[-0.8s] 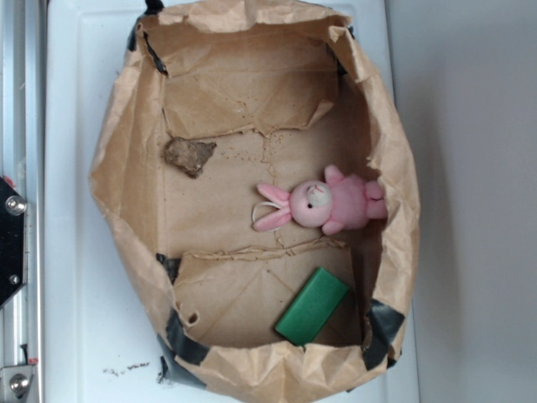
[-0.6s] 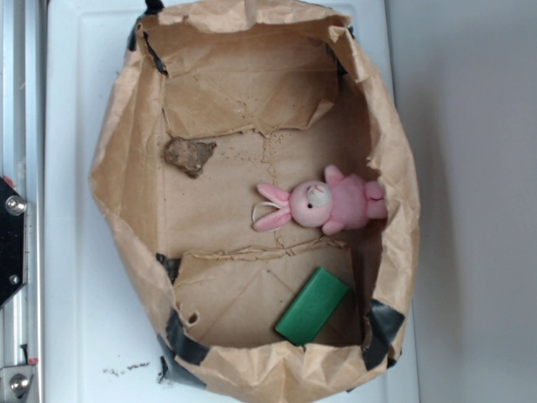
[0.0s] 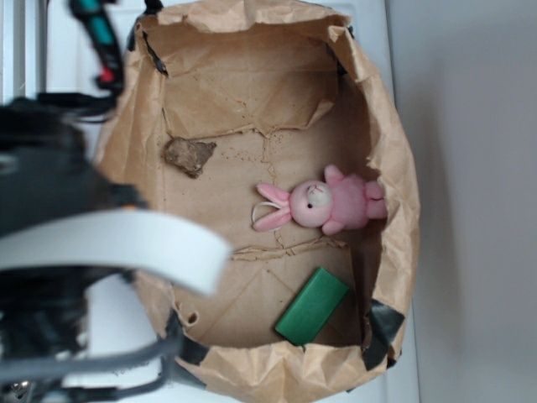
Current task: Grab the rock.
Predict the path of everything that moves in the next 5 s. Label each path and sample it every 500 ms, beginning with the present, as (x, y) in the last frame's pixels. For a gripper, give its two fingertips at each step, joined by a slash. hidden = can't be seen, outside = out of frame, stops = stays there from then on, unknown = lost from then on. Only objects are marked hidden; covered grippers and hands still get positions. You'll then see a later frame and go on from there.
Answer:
robot's right gripper: (151, 177)/(156, 296) (249, 120)/(255, 217) (249, 108)/(254, 202) (250, 108)/(255, 201) (246, 69)/(244, 152) (237, 76)/(229, 156) (222, 108)/(206, 195) (235, 108)/(226, 191) (236, 109)/(226, 191) (254, 149)/(225, 223) (260, 149)/(230, 220)

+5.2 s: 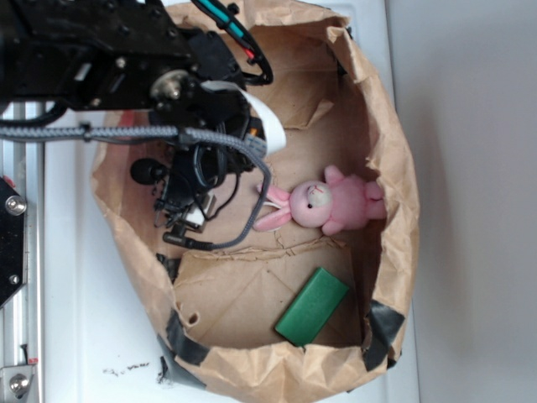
robot's right gripper: (257, 138)/(228, 211) (261, 127)/(237, 199) (245, 135)/(214, 205) (234, 133)/(199, 204) (241, 119)/(206, 192) (244, 120)/(213, 190) (232, 139)/(202, 204) (224, 159)/(197, 213) (223, 165)/(203, 208) (230, 156)/(214, 208) (255, 153)/(255, 215)

